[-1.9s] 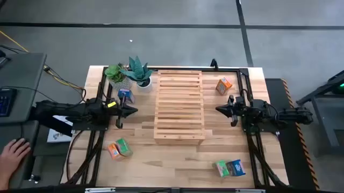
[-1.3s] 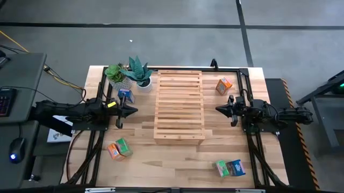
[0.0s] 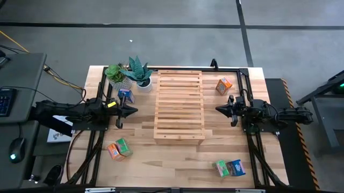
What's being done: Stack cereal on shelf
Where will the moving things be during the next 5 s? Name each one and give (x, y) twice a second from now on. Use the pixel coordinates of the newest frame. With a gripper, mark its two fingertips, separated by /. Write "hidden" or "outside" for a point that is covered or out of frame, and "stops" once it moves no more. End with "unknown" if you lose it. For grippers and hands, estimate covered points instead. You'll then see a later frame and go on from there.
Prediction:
robot's left gripper: (138, 110)/(138, 110) (138, 110)/(138, 110) (138, 110)/(138, 110) (138, 110)/(138, 110) (138, 110)/(138, 110) (138, 110)/(138, 110) (138, 110)/(138, 110) (138, 110)/(138, 110) (138, 110)/(138, 110) (138, 110)/(138, 110) (127, 95)/(127, 95)

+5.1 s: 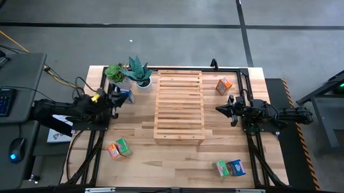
robot's left gripper: (130, 95)/(130, 95) (130, 91)/(133, 97) (131, 96)/(132, 104) (132, 96)/(132, 104) (130, 97)/(130, 105) (126, 90)/(126, 98) (126, 88)/(126, 96) (124, 87)/(124, 94) (125, 88)/(125, 96) stops

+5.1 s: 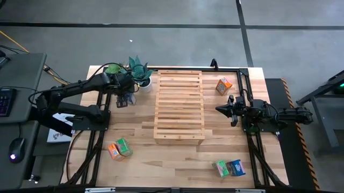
blue cereal box: (128, 98) (128, 98) (128, 98) (128, 98) (128, 98) (128, 98) (127, 97) (127, 97) (148, 89) (164, 74) (165, 71)
robot's left gripper: (125, 88)/(126, 96) (125, 90)/(126, 97) (125, 88)/(126, 98) (124, 86)/(126, 96) (127, 90)/(127, 100) (127, 90)/(126, 100) (126, 92)/(126, 99) (123, 95)/(123, 100) (142, 93)/(143, 97) (165, 67)/(168, 70) (160, 69)/(164, 71)

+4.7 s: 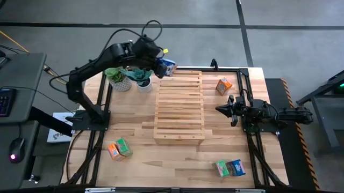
blue cereal box: (167, 67) (164, 73) (162, 73) (162, 73) (161, 75) (160, 75) (160, 75) (160, 74) (160, 74) (161, 75) (163, 77)
robot's left gripper: (160, 65)/(164, 68) (158, 71)/(163, 74) (157, 71)/(161, 74) (157, 71)/(162, 74) (158, 69)/(164, 74) (161, 65)/(166, 71) (143, 53)/(148, 58) (142, 65)/(142, 66) (153, 70)/(153, 70) (158, 78)/(158, 78) (159, 81)/(159, 81)

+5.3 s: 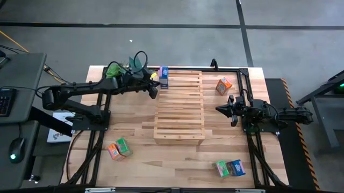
robot's left gripper: (160, 83)/(160, 83) (154, 79)/(154, 79) (149, 93)/(149, 93) stops
robot's right gripper: (216, 108)/(216, 108) (216, 108)/(216, 108) (215, 109)/(215, 109) (230, 88)/(230, 88) (214, 95)/(214, 95) (205, 107)/(207, 102) (230, 138)/(238, 134) (233, 162)/(243, 159) (234, 171)/(244, 168) stops

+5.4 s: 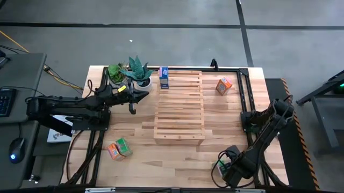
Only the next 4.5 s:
blue cereal box: (163, 78) (163, 78) (163, 78) (163, 78) (163, 78) (163, 78) (163, 78) (163, 75) (165, 70) (165, 70)
blue cereal box: hidden hidden hidden (221, 152) (196, 97) (188, 81) (183, 84) (181, 82) (183, 77) (184, 74)
green cereal box: (221, 168) (221, 168) (219, 168) (209, 168) (204, 168) stops
slatted wooden shelf: (180, 107) (180, 107) (180, 107) (180, 107) (180, 107) (180, 107) (180, 107) (180, 105) (181, 100) (181, 100)
robot's right gripper: (234, 169)/(243, 165) (235, 169)/(242, 165) (241, 172)/(245, 169) (224, 152)/(227, 149) (195, 95)/(199, 93) (190, 79)/(194, 78) (184, 84)/(187, 82) (183, 82)/(187, 80) (184, 79)/(188, 77) (187, 72)/(191, 70)

